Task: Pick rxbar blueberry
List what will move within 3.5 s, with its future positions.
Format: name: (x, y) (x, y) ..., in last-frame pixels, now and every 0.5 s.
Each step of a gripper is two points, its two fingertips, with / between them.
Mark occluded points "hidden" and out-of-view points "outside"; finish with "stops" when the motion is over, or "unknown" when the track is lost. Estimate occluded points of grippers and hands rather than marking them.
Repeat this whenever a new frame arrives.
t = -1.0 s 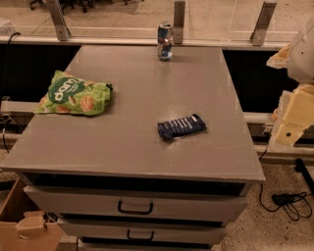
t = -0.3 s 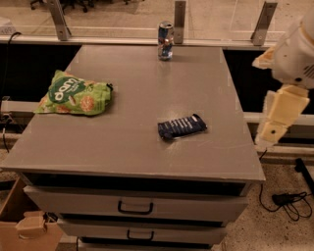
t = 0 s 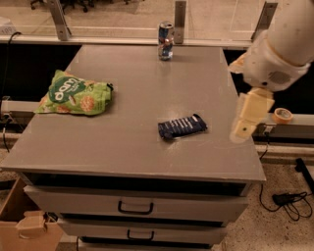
dark blue rxbar blueberry: (182, 127) (182, 127) (182, 127) (182, 126) (183, 126) (183, 125) (186, 110) (189, 95)
robot gripper: (237, 140)/(229, 69) (211, 144)/(206, 83) (195, 148)/(193, 96) (189, 142)/(188, 103) (184, 136)/(183, 110) (180, 132)/(180, 115) (183, 117)/(183, 99) (187, 101)/(186, 82)

